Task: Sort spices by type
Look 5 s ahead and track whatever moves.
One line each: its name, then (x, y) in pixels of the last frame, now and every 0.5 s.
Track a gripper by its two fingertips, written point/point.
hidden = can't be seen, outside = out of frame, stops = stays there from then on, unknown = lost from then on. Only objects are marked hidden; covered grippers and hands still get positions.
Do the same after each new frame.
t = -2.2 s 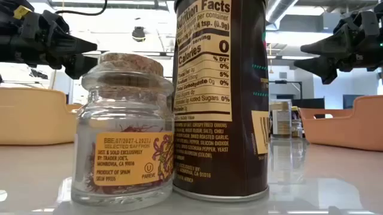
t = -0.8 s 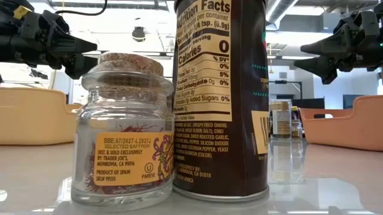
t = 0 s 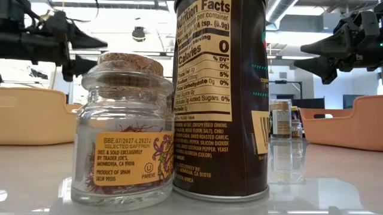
robot's left gripper: (106, 63)/(107, 47) (116, 65)/(128, 50) (124, 68)/(141, 60) (119, 89)/(137, 84) (109, 96)/(127, 94) (110, 96)/(128, 95) (110, 96)/(127, 95) (109, 96)/(128, 95) (106, 108)/(126, 109) (109, 109)/(124, 109) (109, 94)/(124, 93)

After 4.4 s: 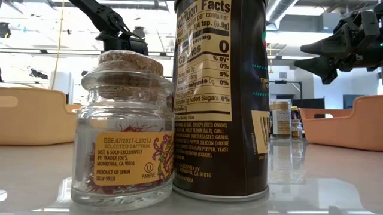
glass spice jar with tan lid: hidden hidden (96, 75) (73, 72) (57, 102) (63, 105) (65, 109) (65, 111) (66, 112) stops
robot's left gripper: (109, 109)/(125, 109) (110, 101)/(124, 101) (91, 64)/(108, 61) (61, 61)/(83, 59) (44, 90)/(68, 90) (57, 94)/(77, 93) (56, 100)/(74, 99) (57, 100)/(77, 99) (57, 100)/(79, 99) (58, 100)/(80, 98) (60, 100)/(83, 98)

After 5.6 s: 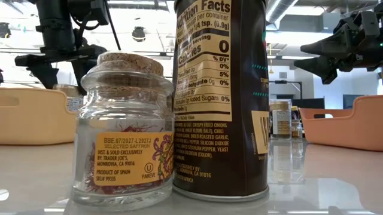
robot's left gripper: (59, 99)/(84, 97) (63, 92)/(88, 88) (63, 82)/(85, 80) (75, 81)/(92, 77) (95, 65)/(107, 59) (90, 49)/(99, 41) (87, 51)/(94, 43) (86, 52)/(92, 45) stops
robot's right gripper: (300, 52)/(294, 66) (300, 51)/(294, 66) (300, 51)/(294, 65) (299, 51)/(294, 65) (294, 29)/(296, 43) (264, 38)/(276, 44) (277, 76)/(293, 77) (281, 99)/(299, 98) (279, 100)/(296, 99) (279, 100)/(297, 99) (276, 100)/(299, 99)

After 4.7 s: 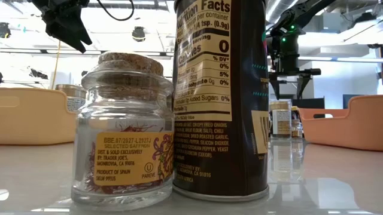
brown spice can with yellow lid: (291, 121) (291, 121) (291, 121) (290, 118) (295, 98) (310, 67) (284, 56) (266, 57) (285, 58) (337, 82) (351, 110)
robot's right gripper: (278, 100)/(298, 99) (276, 101)/(299, 100) (279, 118)/(301, 114) (284, 118)/(299, 116) (286, 97)/(301, 96) (305, 59)/(323, 60) (287, 44)/(305, 50) (237, 49)/(252, 57) (272, 52)/(289, 55) (327, 74)/(350, 75) (338, 101)/(363, 100)

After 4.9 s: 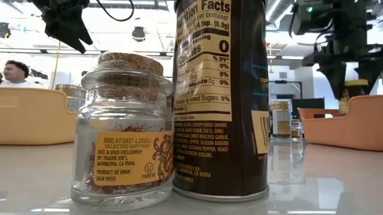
brown spice can with yellow lid: (353, 109) (345, 115) (345, 118) (345, 118) (344, 119) (342, 119) stops
robot's right gripper: (341, 98)/(366, 96) (332, 106)/(358, 103) (330, 106)/(357, 103) (330, 106)/(357, 103) (327, 106)/(360, 103) (313, 84)/(346, 87) (342, 55)/(373, 59) outside outside outside outside

